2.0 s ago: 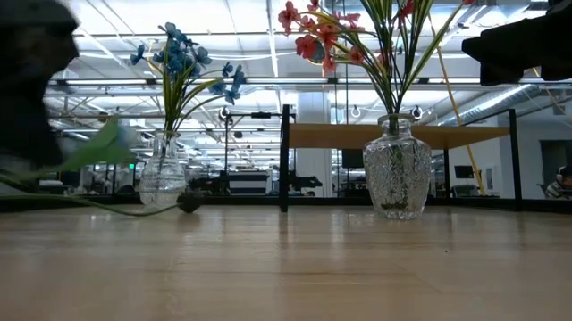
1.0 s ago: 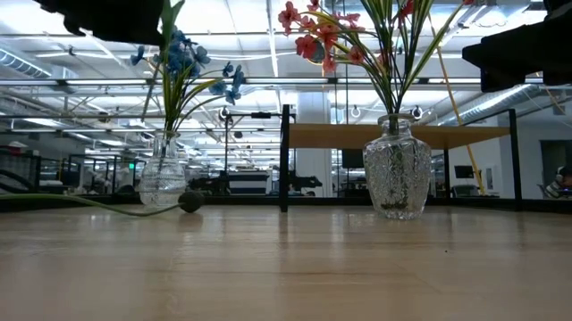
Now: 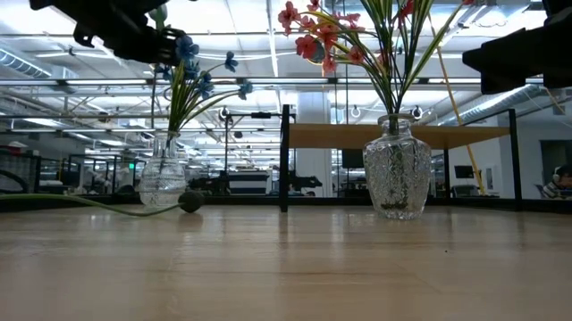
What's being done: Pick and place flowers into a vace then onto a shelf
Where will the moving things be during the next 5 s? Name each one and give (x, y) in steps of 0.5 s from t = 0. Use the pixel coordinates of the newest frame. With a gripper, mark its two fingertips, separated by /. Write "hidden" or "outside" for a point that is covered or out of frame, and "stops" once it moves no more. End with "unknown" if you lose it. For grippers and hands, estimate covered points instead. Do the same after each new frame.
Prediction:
white tulip with green stem: (157, 55) (158, 57) (173, 89) (174, 108) (172, 114) (168, 116) (165, 115) (162, 113) stops
dark flower bud with curved stem: (107, 203) (107, 203) (107, 203) (107, 203) (107, 203) (107, 203) (107, 203) (107, 203) (107, 203) (110, 203) (123, 198)
robot's left gripper: (162, 61)/(162, 61) (162, 62)/(162, 62) (177, 84)/(178, 84) (179, 94)/(188, 97) (173, 75)/(193, 78) (176, 83)/(195, 79) (180, 121)/(196, 115) (161, 165)/(175, 160) (160, 203)/(172, 203) (162, 217)/(172, 219) (177, 214)/(178, 215)
robot's right gripper: (473, 54)/(459, 62) (461, 69)/(449, 75) (462, 72)/(450, 78) stops

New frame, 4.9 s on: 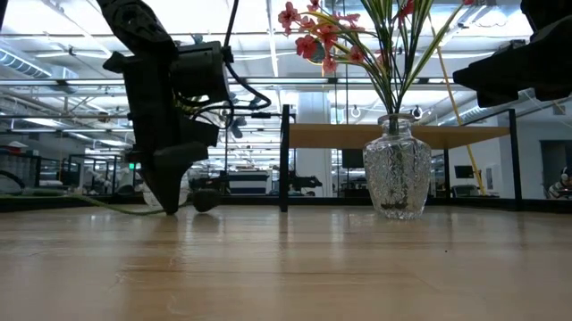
dark flower bud with curved stem: (120, 203) (134, 178) (125, 71) (136, 50) (158, 28) (193, 19) (207, 37) (205, 50) (204, 67) (201, 89) (197, 111)
robot's left gripper: (176, 215)/(176, 215) (188, 186)/(188, 186) (196, 58)/(196, 58) (175, 15)/(175, 15) outside outside (230, 5)/(230, 4) (224, 12)/(224, 11) (225, 26)/(225, 26) (221, 60)/(222, 60) (219, 69)/(222, 66)

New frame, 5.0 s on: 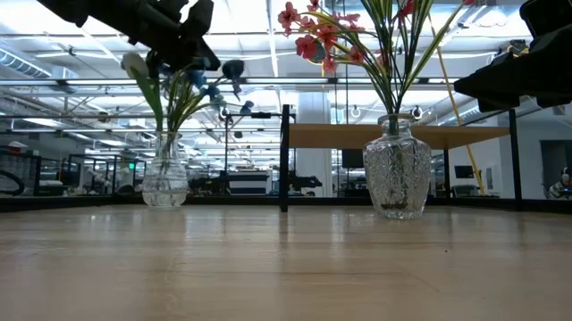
robot's left gripper: (219, 69)/(222, 66) (226, 32)/(229, 29) outside outside outside outside outside outside outside (267, 6)/(268, 0) outside
robot's right gripper: (464, 83)/(452, 89) (464, 83)/(452, 89) (464, 83)/(452, 90) (464, 83)/(452, 90) (464, 85)/(452, 92) (465, 89)/(453, 96) (491, 105)/(476, 114) (534, 101)/(513, 115) (537, 99)/(515, 112) (508, 101)/(492, 109) (465, 101)/(456, 105)

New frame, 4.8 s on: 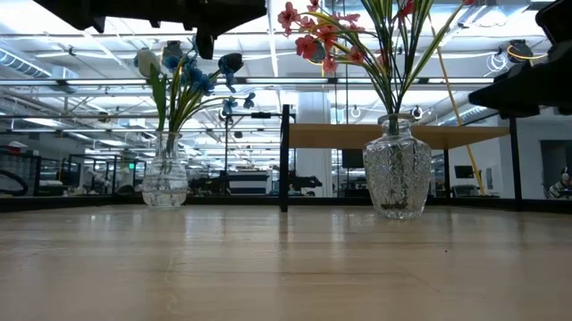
robot's left gripper: (267, 9)/(267, 3) outside outside outside outside stops
robot's right gripper: (479, 96)/(468, 101) (460, 103)/(452, 107) (476, 50)/(465, 59) (492, 104)/(481, 113) (457, 124)/(445, 140) (426, 116)/(422, 133) (415, 123)/(412, 139) (407, 121)/(406, 139) (401, 123)/(402, 141) (401, 123)/(401, 142) (399, 120)/(396, 139)

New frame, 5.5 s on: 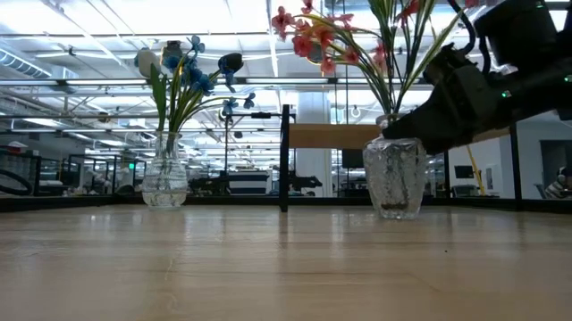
cut-glass vase with red flowers: (394, 166) (394, 164) (393, 159) (394, 124) (399, 73) (413, 82) (426, 90) (439, 99) stops
robot's right gripper: (380, 138)/(380, 152) (369, 127)/(370, 139) (369, 124)/(369, 133) (374, 91)/(377, 101) (377, 47)/(384, 55) (401, 39)/(413, 44) (415, 67)/(428, 71) (418, 85)/(431, 89) (415, 86)/(433, 92) (415, 71)/(432, 80) (424, 76)/(440, 86)

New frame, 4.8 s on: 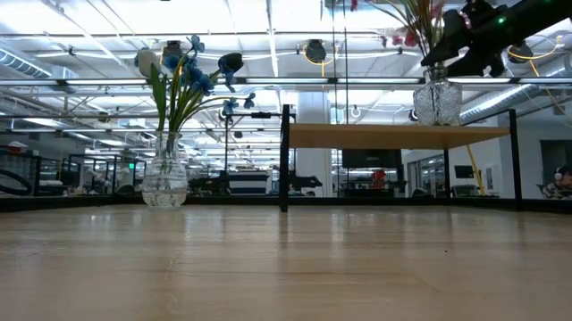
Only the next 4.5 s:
robot's right gripper: (419, 66)/(434, 76) (426, 81)/(440, 92) (429, 80)/(445, 89) (431, 76)/(448, 85) (434, 72)/(450, 86) (448, 54)/(455, 81) (465, 45)/(430, 93) (458, 8)/(413, 59) (352, 60)/(336, 96) (237, 87)/(244, 112)

